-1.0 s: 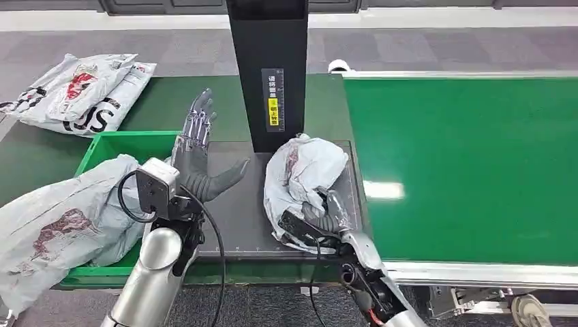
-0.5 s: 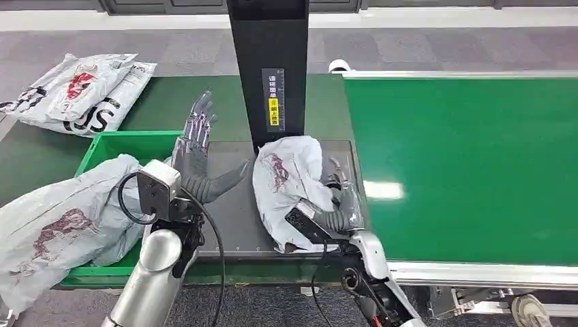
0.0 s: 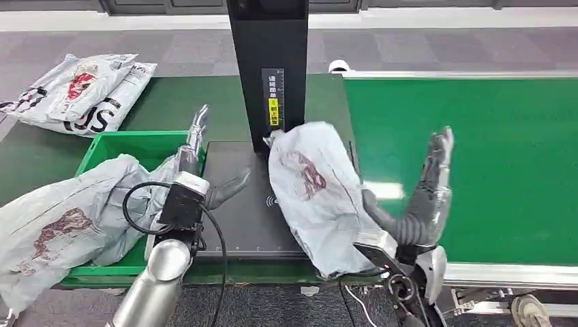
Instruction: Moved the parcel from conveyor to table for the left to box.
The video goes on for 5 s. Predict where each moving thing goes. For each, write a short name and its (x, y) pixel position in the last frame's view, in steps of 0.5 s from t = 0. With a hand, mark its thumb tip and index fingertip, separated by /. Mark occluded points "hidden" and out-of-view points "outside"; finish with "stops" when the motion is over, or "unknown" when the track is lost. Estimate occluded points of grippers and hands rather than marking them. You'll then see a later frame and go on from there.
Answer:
white plastic parcel with red print: (319, 199) (323, 228) (323, 228) (323, 228) (324, 228) (325, 228) (323, 232) (321, 237) (319, 241) (312, 232) (313, 182)
left robot hand: (249, 170)/(206, 106) (260, 174)/(219, 109) (266, 176)/(228, 110) (308, 207)/(328, 162) (320, 215)/(346, 181) (326, 216)/(344, 191) (322, 218)/(335, 196) (316, 219)/(324, 199) (310, 220)/(312, 202) (307, 209)/(307, 191) (315, 169)/(312, 149)
right robot hand: (366, 191)/(435, 135) (410, 180)/(497, 136) (413, 182)/(501, 136) (423, 170)/(520, 124) (421, 159)/(521, 113) (416, 149)/(517, 102) (414, 145)/(513, 98) (411, 143)/(510, 96) (409, 142)/(508, 95) (407, 142)/(508, 93) (406, 145)/(506, 93)

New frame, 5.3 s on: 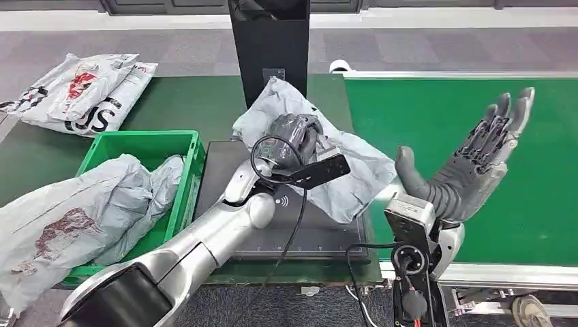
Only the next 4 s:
white plastic parcel with red print: (313, 152) (323, 166) (196, 117) (140, 133) (102, 149) (101, 155) (104, 162) stops
left robot hand: (320, 145)/(315, 124) (311, 135)/(306, 112) (195, 110)/(187, 89) (144, 122)/(131, 98) (104, 135)/(90, 110) (99, 141)/(79, 114) (121, 140)/(87, 93) (185, 140)/(145, 84) (247, 173)/(209, 121)
right robot hand: (405, 147)/(506, 93) (405, 154)/(505, 101) (428, 174)/(532, 131) (435, 175)/(543, 133) (439, 175)/(551, 132) (441, 173)/(554, 130) (441, 173)/(555, 130) (438, 169)/(539, 130) (390, 185)/(451, 152)

